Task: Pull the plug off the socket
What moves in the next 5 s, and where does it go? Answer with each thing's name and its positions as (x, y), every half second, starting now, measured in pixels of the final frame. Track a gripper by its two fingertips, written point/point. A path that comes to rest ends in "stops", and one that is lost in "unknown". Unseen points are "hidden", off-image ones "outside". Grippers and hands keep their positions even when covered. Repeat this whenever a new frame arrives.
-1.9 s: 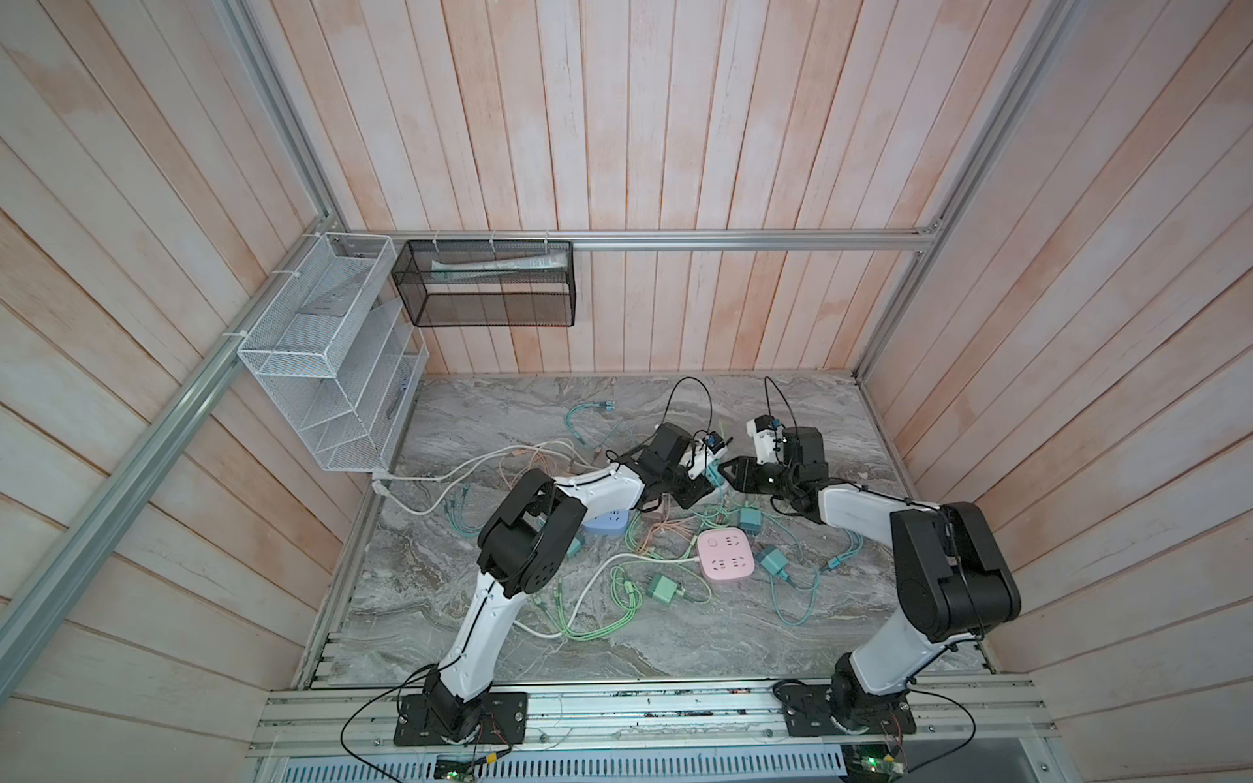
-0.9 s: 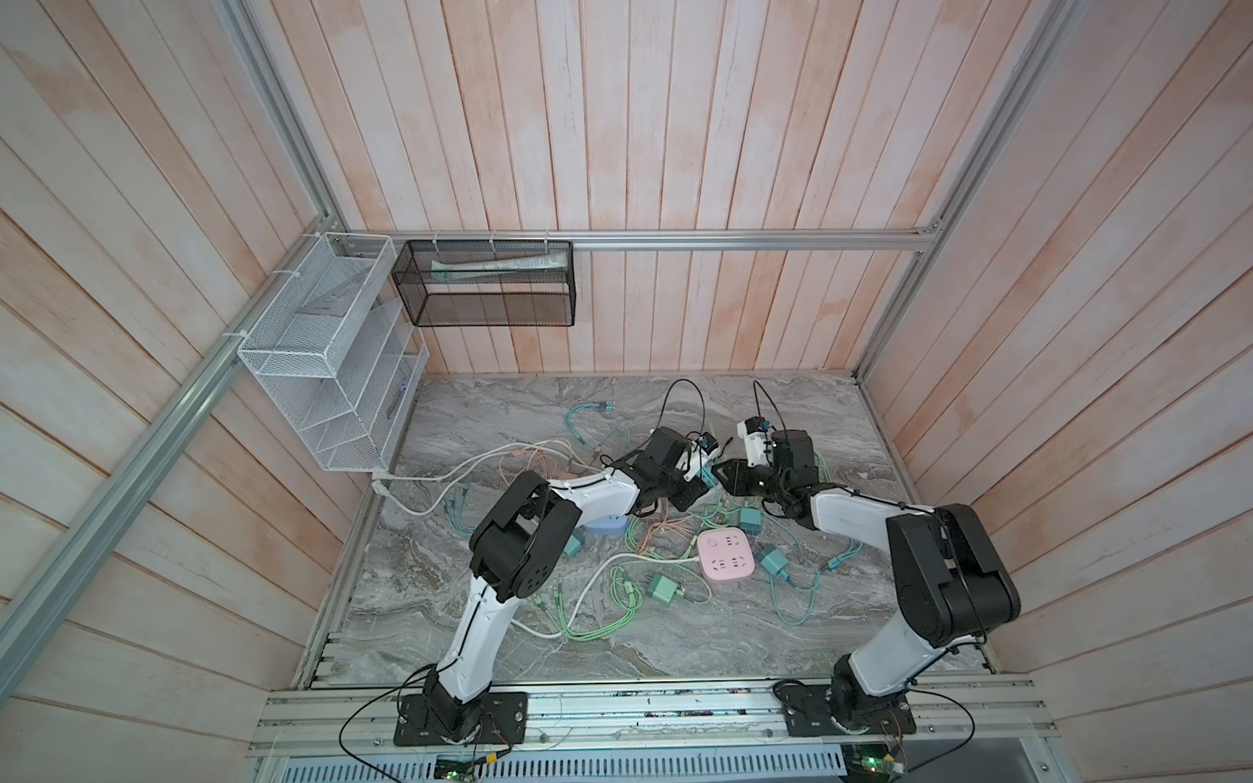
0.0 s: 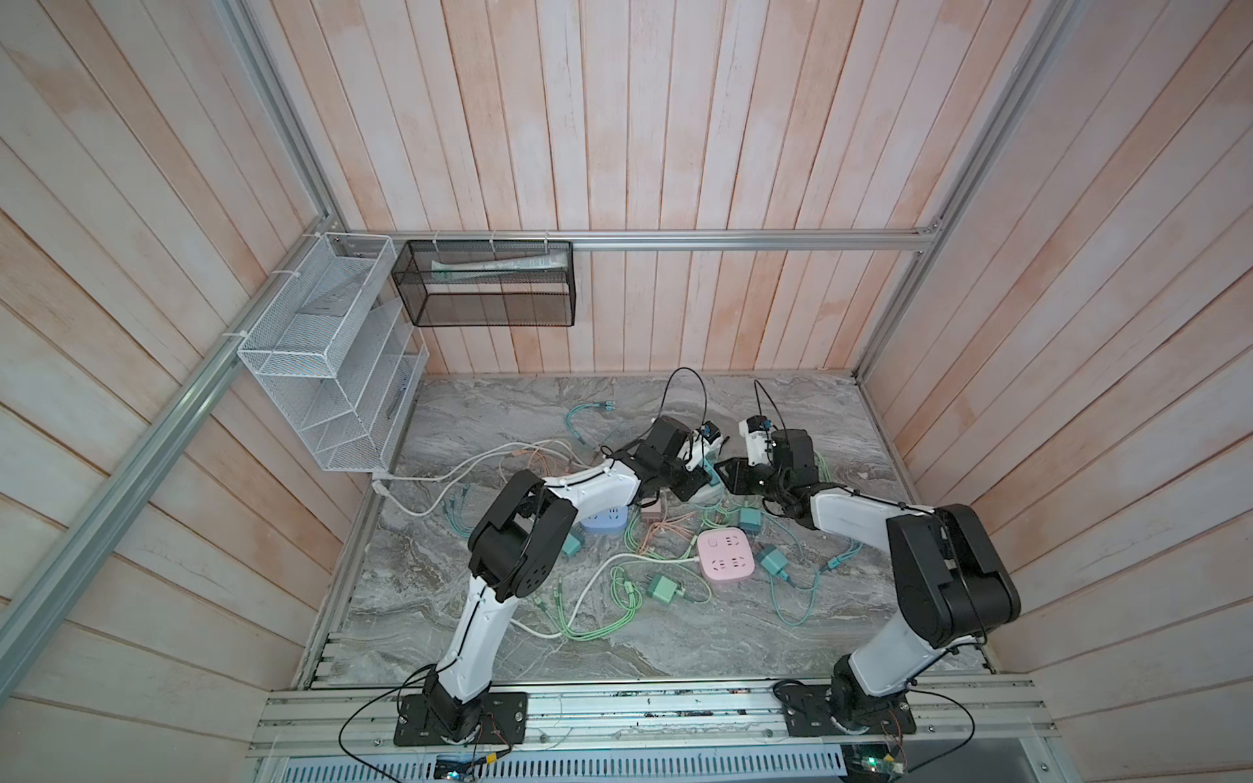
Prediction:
teal charger plug: (709, 472) (699, 462) (670, 454) (654, 449) (656, 463) (656, 478) (646, 474) (638, 478) (636, 478) (636, 478) hidden
left gripper: (707, 482)/(715, 464) (699, 476)/(707, 458) (676, 469)/(681, 455) (662, 465)/(668, 451) (658, 473)/(666, 457) (650, 480)/(660, 460) (630, 482)/(638, 460) (615, 509)/(623, 485) (610, 507)/(619, 483) (620, 504)/(632, 482) (632, 494)/(644, 475)
right gripper: (718, 478)/(717, 464) (718, 478)/(717, 464) (717, 479)/(715, 467) (717, 483)/(715, 471) (714, 490)/(712, 478) (707, 499)/(703, 487) (711, 497)/(709, 485) (709, 493)/(705, 482) (707, 494)/(703, 483) (704, 497)/(698, 485) (667, 511)/(664, 500)

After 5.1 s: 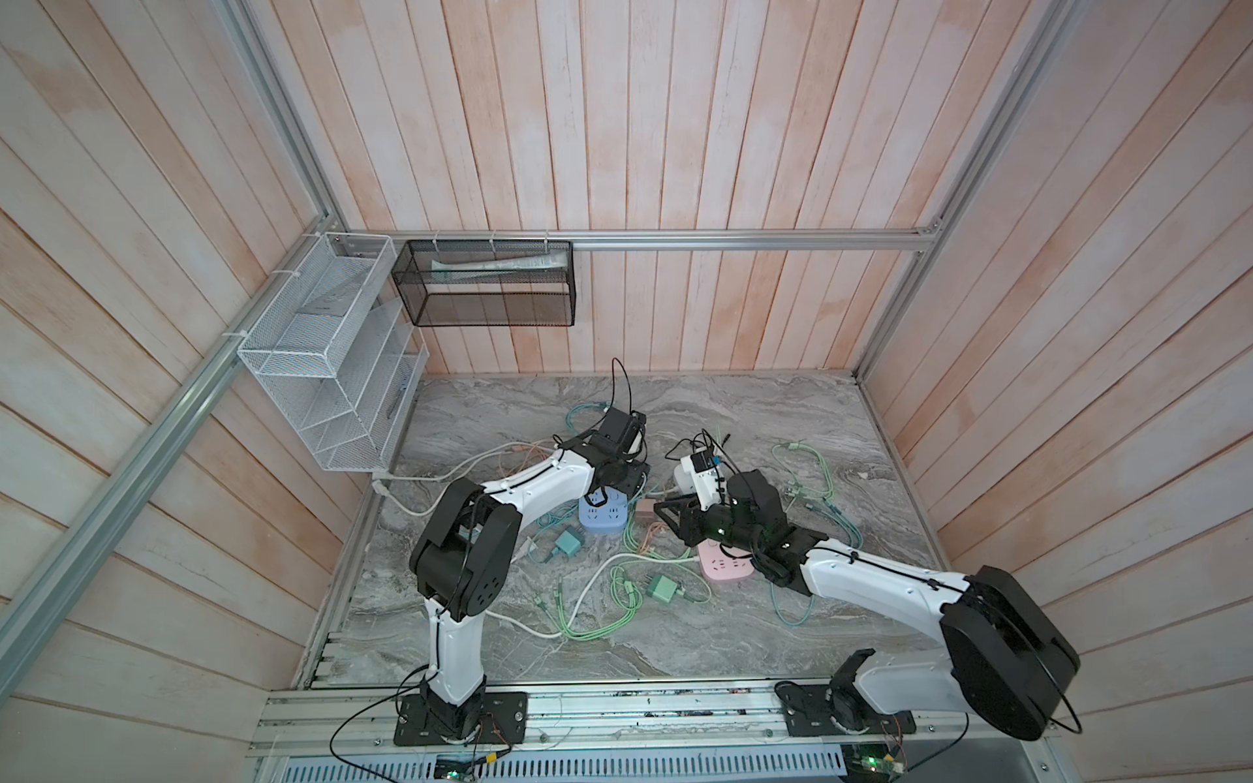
left gripper: (634, 491)/(646, 474) (638, 491)/(650, 476) (640, 491)/(654, 476) (640, 491)/(654, 476) (639, 500)/(653, 483) (636, 518)/(650, 498) (629, 524)/(644, 503) (636, 506)/(651, 484) (659, 473)/(675, 450) (671, 485)/(686, 464) (681, 495)/(695, 475)
right gripper: (658, 515)/(656, 503) (642, 517)/(638, 505) (638, 519)/(634, 507) (637, 516)/(634, 504) (648, 507)/(645, 495) (665, 495)/(662, 483) (670, 495)/(667, 484) (673, 498)/(669, 488) (687, 495)/(684, 484) (700, 496)/(702, 486) (710, 496)/(716, 486)

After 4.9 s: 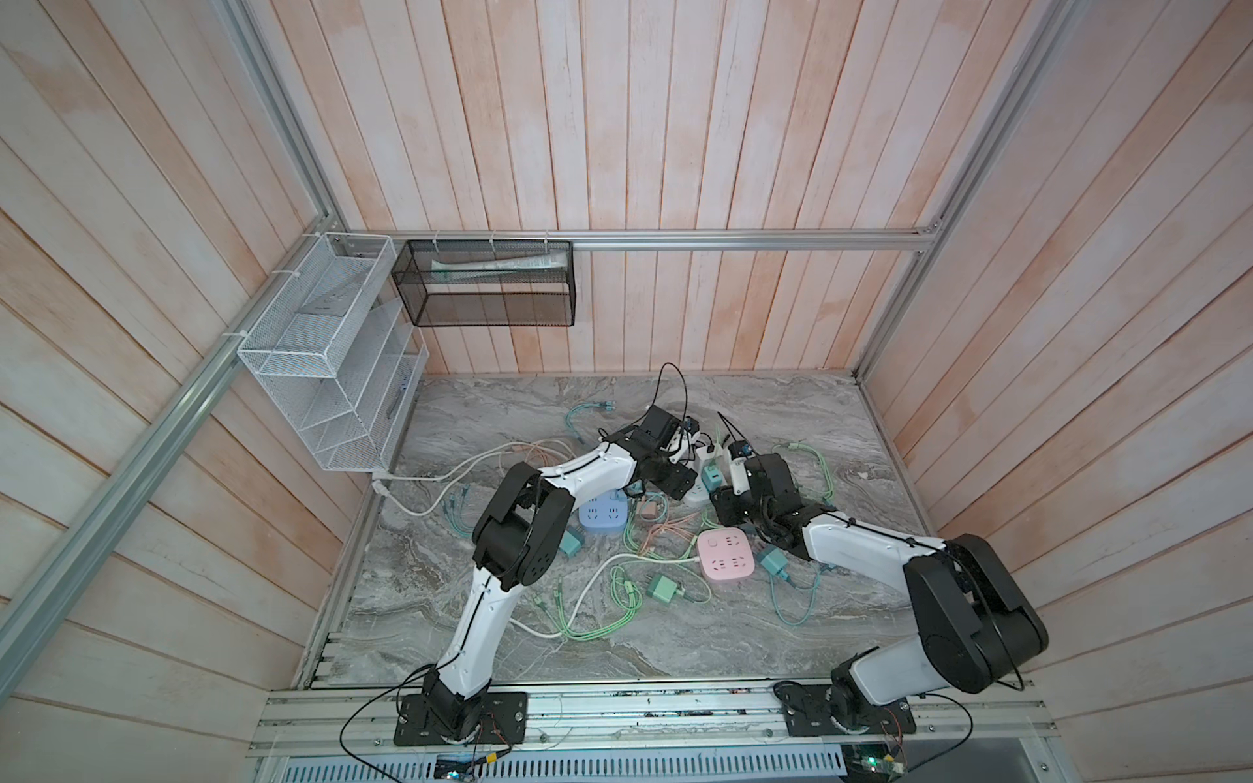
teal plug with green cable: (711, 474) (711, 470) (709, 468) (709, 468) (709, 469) (710, 469) (715, 470) (715, 474) (731, 478) (754, 482) (758, 482)
right gripper: (711, 497)/(717, 487) (706, 491)/(715, 483) (703, 486)/(715, 478) (703, 484)/(715, 476) (703, 485)/(715, 477) (704, 484)/(716, 476) (708, 479)/(720, 471) (706, 478)/(719, 470) (723, 484)/(731, 472) (749, 491)/(749, 476) (753, 491)/(752, 474)

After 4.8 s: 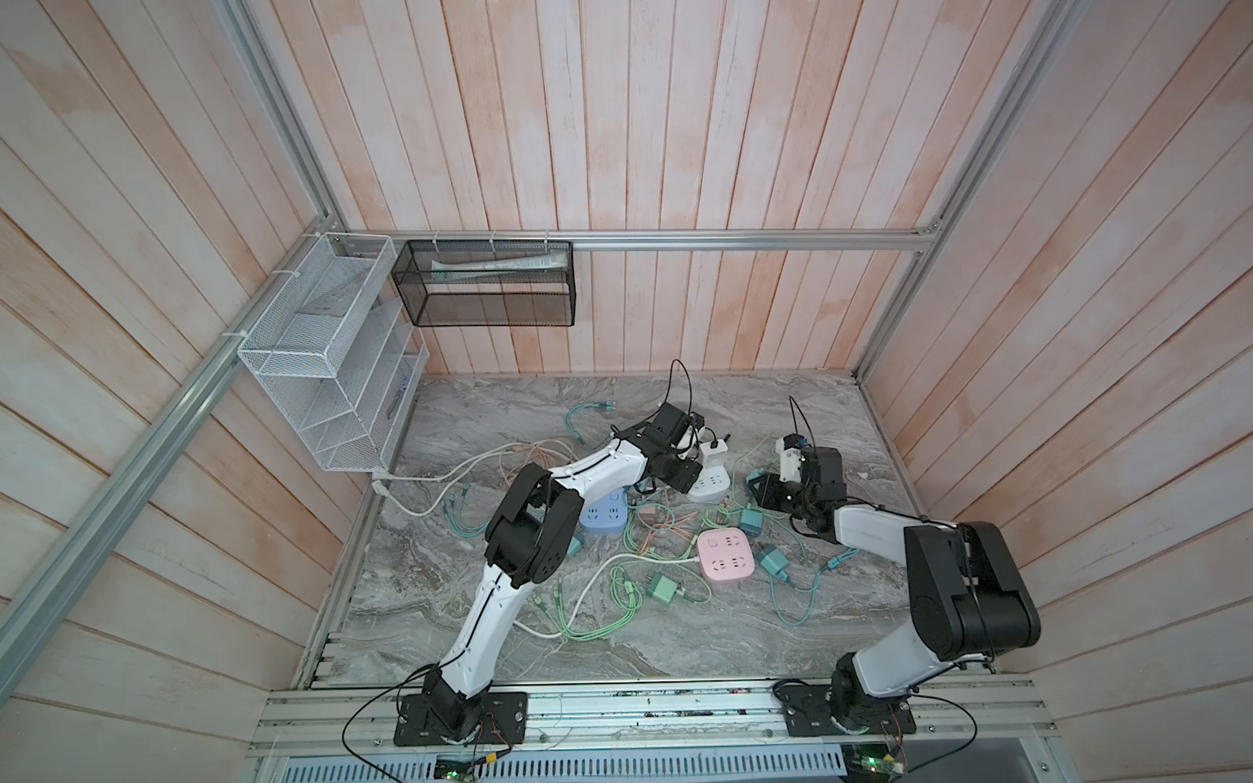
right gripper: (752, 491)/(752, 476) (754, 491)/(752, 472) (741, 492)/(737, 470) (711, 487)/(705, 467) (706, 475)/(701, 458) stops

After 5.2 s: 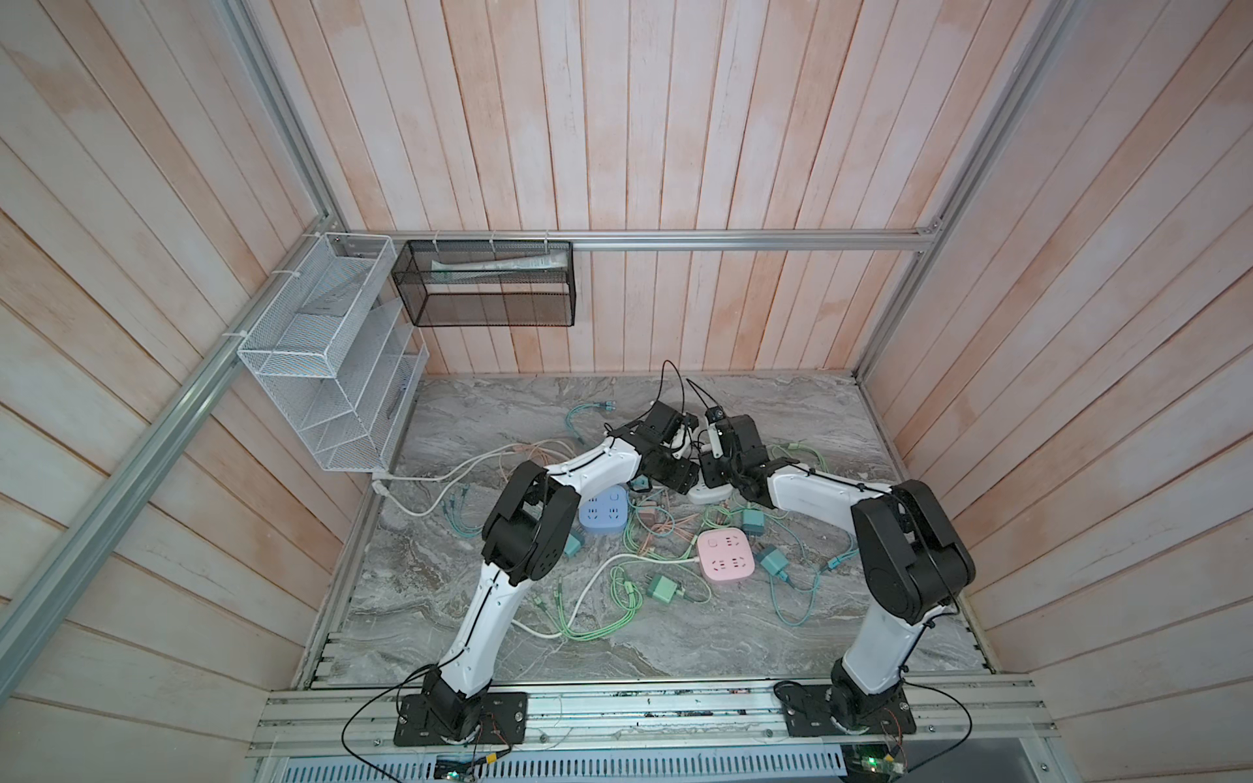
white adapter with black cable: (707, 458) (711, 458) (728, 456) (740, 452) (742, 451) (738, 447) stops
left gripper: (685, 491)/(699, 470) (687, 491)/(701, 470) (689, 491)/(703, 470) (689, 491)/(703, 470) (689, 491)/(703, 470) (689, 494)/(702, 473) (687, 498)/(701, 475) (684, 498)/(698, 472) (606, 481)/(640, 461) (460, 462)/(534, 454) (435, 487)/(502, 469)
right gripper: (703, 470)/(701, 454) (707, 468)/(703, 452) (724, 466)/(720, 448) (737, 462)/(733, 444) (738, 460)/(734, 443) (738, 460)/(735, 442) (762, 469)/(761, 447) (799, 503)/(810, 469) (792, 510)/(800, 476) stops

